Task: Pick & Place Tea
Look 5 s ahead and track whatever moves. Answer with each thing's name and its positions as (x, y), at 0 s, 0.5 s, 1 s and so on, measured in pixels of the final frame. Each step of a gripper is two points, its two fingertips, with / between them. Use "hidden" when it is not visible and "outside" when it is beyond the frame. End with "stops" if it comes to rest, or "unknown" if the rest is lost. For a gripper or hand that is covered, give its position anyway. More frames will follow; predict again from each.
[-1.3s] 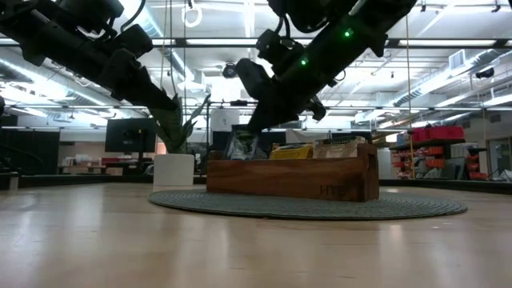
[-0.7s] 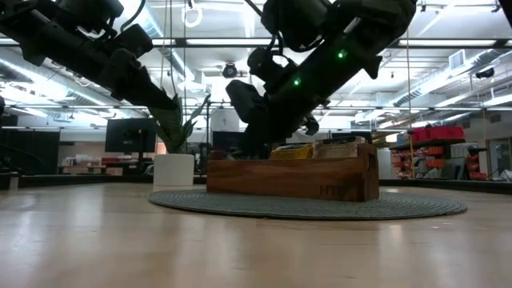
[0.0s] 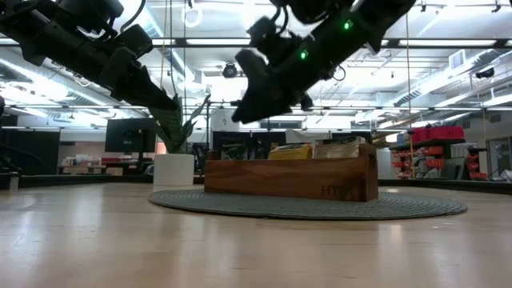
robot's left gripper: (176, 108)/(176, 107) (180, 87)/(180, 87) (167, 64)/(166, 64) (144, 76)/(144, 76) (138, 83)/(138, 83) (129, 68)/(129, 68) (123, 73)/(122, 73) stops
robot's right gripper: (233, 120)/(242, 122) (236, 85)/(237, 85) (296, 51)/(296, 51) (334, 59)/(334, 59) (367, 74)/(367, 74) (382, 78)/(382, 78) (399, 78)/(399, 78) (403, 72)/(403, 72) stops

